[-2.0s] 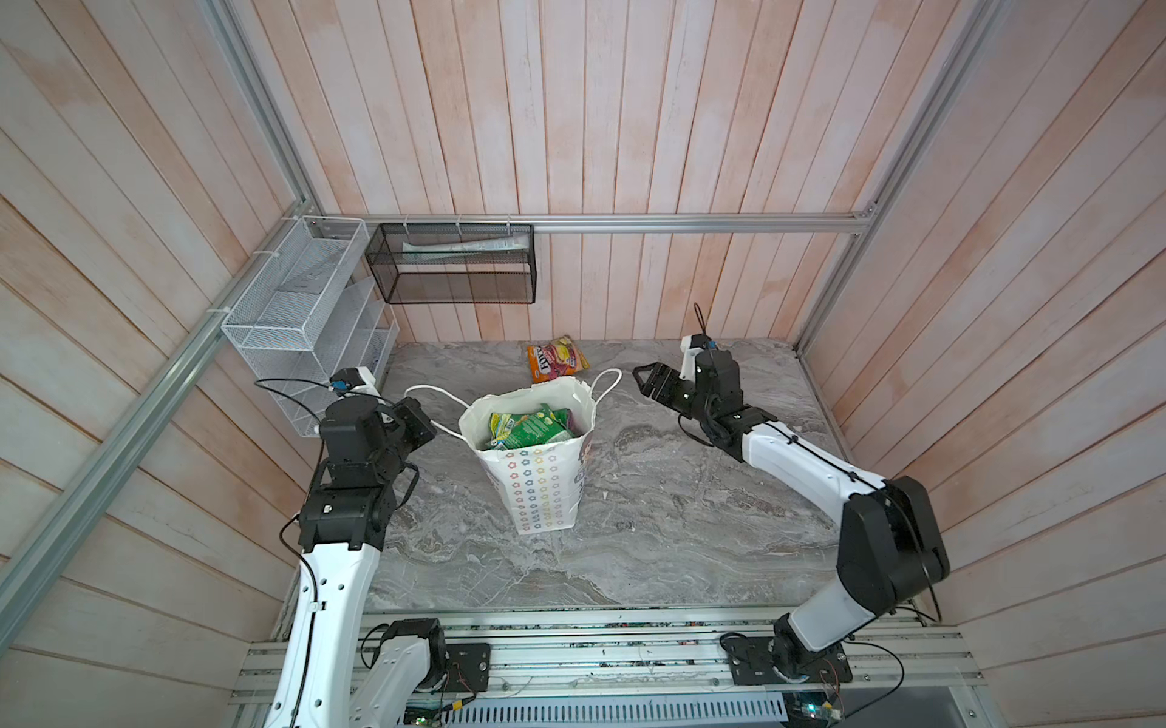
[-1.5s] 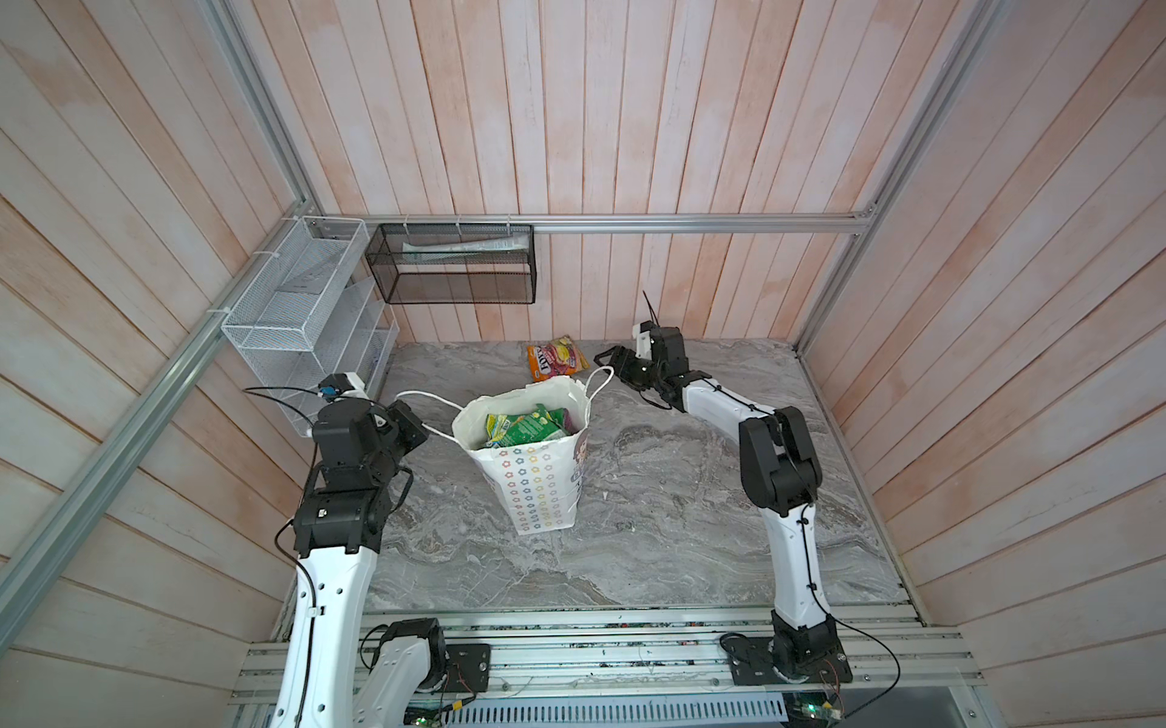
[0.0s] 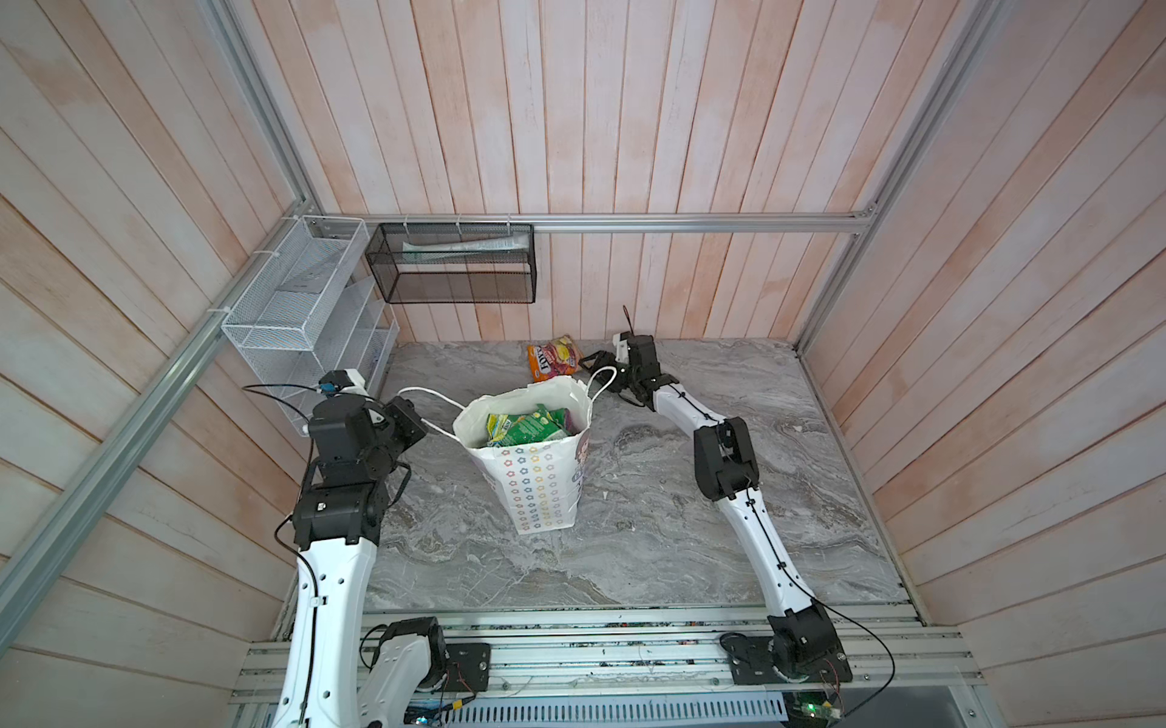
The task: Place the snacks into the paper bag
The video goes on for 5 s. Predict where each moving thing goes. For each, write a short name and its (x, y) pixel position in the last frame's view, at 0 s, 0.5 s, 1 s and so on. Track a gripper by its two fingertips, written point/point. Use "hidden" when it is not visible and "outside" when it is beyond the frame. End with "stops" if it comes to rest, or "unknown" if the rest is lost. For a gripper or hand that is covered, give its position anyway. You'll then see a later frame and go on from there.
white patterned paper bag: (528, 453) (533, 453) (537, 453) (560, 443) (623, 431) (655, 433) (658, 441) (661, 443) stops
green snack packet: (527, 430) (530, 430) (532, 430) (554, 420) (617, 408) (649, 410) (650, 420) (654, 421) stops
robot's left gripper: (409, 405)/(410, 404) (427, 395)/(427, 395) (438, 390)/(439, 390) (473, 378)/(473, 378) (557, 360)/(558, 360) (593, 368)/(594, 368) (554, 368)/(597, 365) (487, 366)/(533, 355) (501, 428)/(533, 406) (517, 378)/(549, 369) (525, 369)/(552, 365)
robot's right gripper: (577, 361)/(589, 372) (651, 303)/(676, 312) (593, 385)/(620, 383) (615, 377)/(616, 377) (707, 352)/(707, 352) (722, 373)/(722, 373) (728, 390)/(729, 390) (731, 401)/(731, 401) (731, 414)/(732, 415) (720, 424)/(720, 424) (711, 425)/(711, 425)

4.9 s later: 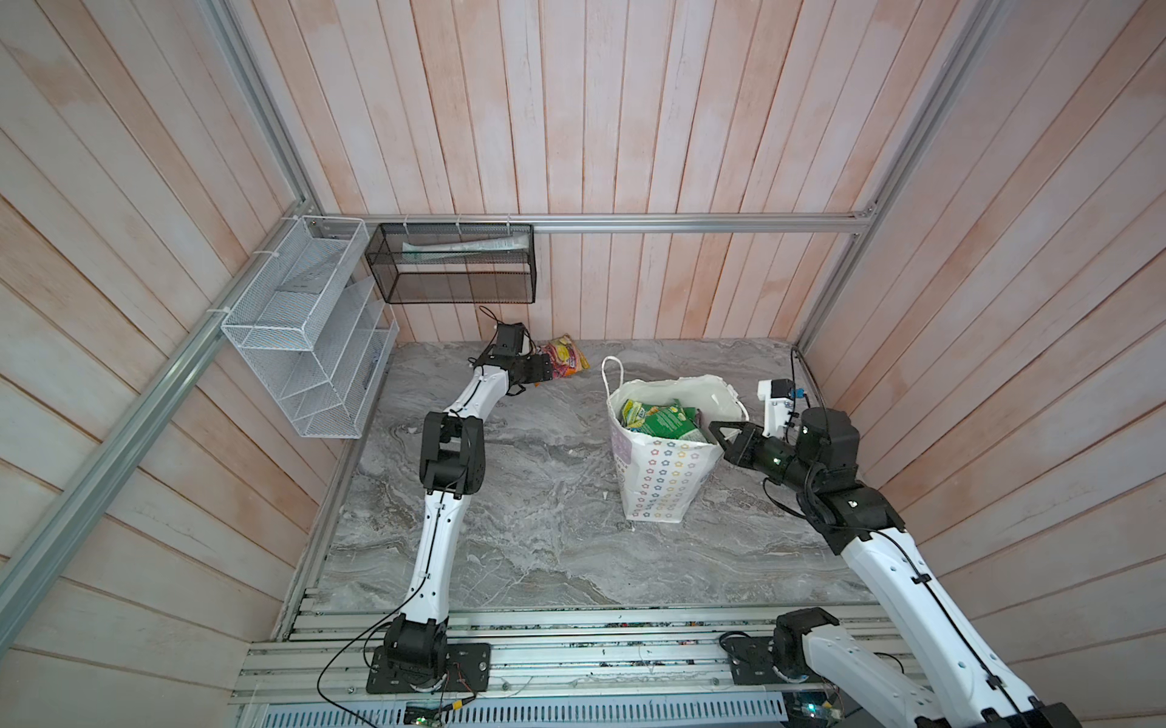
orange and pink candy packet: (554, 360) (557, 360) (548, 367) (520, 349) (547, 307) (659, 335) (682, 394) (685, 414) (686, 422) stops
robot's left gripper: (523, 372)/(552, 368) (538, 369)/(551, 366) (549, 372)/(550, 371) (505, 346)/(506, 345) (530, 281)/(531, 280) (674, 336)/(675, 337) (686, 395)/(688, 396) (681, 404)/(688, 412) (673, 380)/(681, 386) (705, 417)/(706, 417) (697, 409)/(698, 410)
robot's right gripper: (712, 425)/(712, 425) (712, 422)/(712, 422) (712, 421)/(713, 421) (729, 406)/(729, 406) stops

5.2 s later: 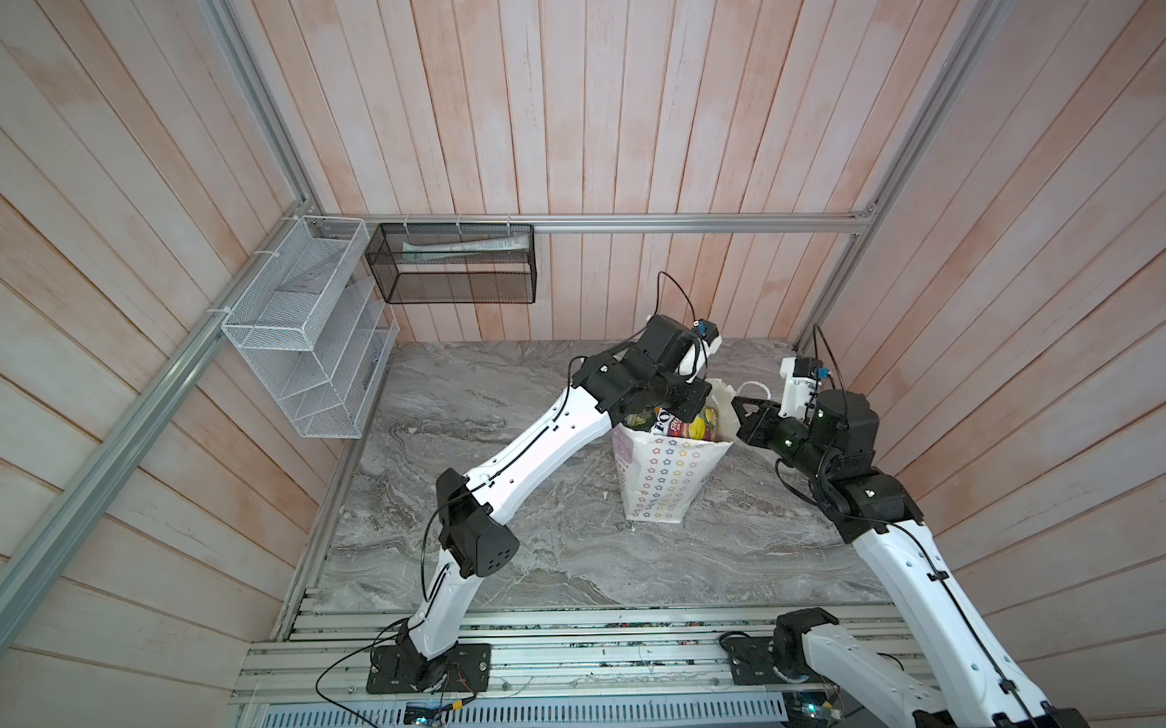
robot's left gripper: (701, 393)/(703, 395) (675, 400)/(684, 404) (642, 404)/(670, 412) (671, 402)/(684, 405) (680, 404)/(681, 405) (684, 410)/(684, 410) (682, 401)/(682, 401) (660, 416)/(661, 417) (652, 364)/(686, 373) (564, 333)/(609, 339) (592, 364)/(600, 364)

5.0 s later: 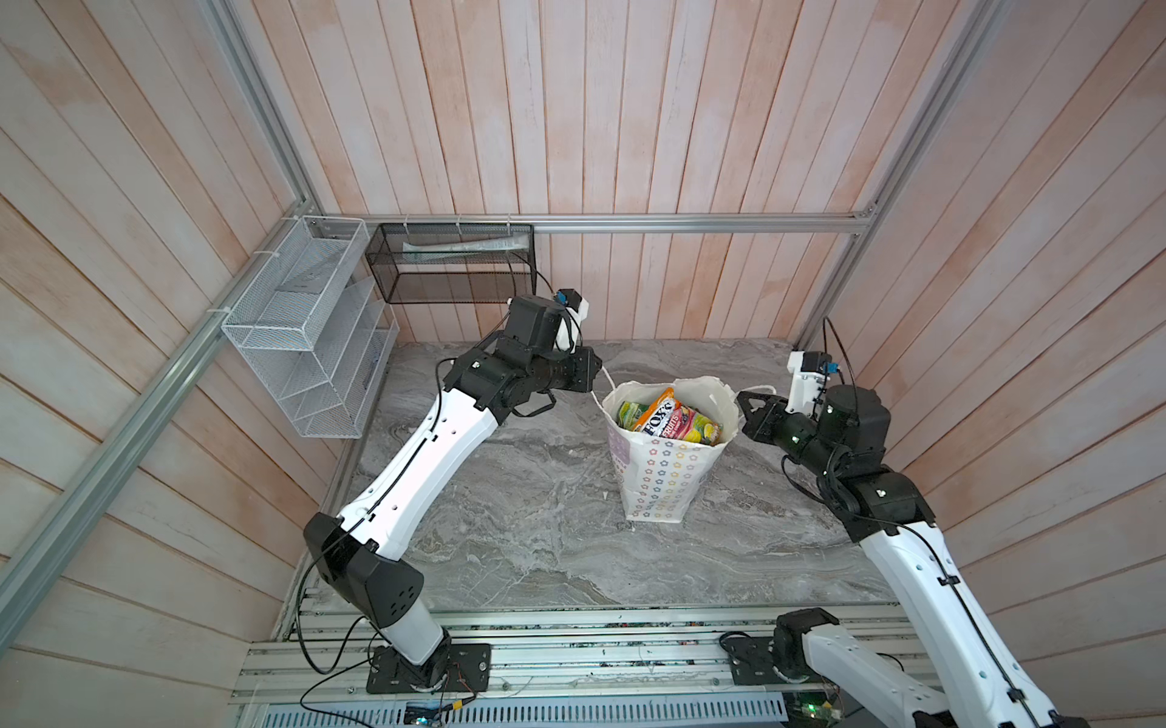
white patterned paper bag: (669, 444) (643, 417) (624, 418) (618, 428) stops
orange and pink candy packet: (676, 420) (647, 392) (629, 405) stops
green snack packet: (652, 422) (627, 394) (604, 405) stops
robot's left gripper: (592, 364)/(600, 364) (606, 331)/(606, 331) (562, 348)/(562, 348) (560, 354)/(561, 354) (551, 345)/(579, 338) (504, 309)/(547, 298) (413, 423)/(457, 398) (395, 464)/(436, 436) (396, 459)/(441, 438) (416, 446)/(461, 437) (418, 445)/(463, 438)
robot's right gripper: (740, 395)/(741, 395) (703, 360)/(704, 361) (681, 368)/(681, 368) (675, 367)/(676, 367) (676, 363)/(694, 368) (716, 324)/(753, 336) (781, 426)/(827, 446) (773, 442)/(819, 460) (762, 439)/(807, 452) stops

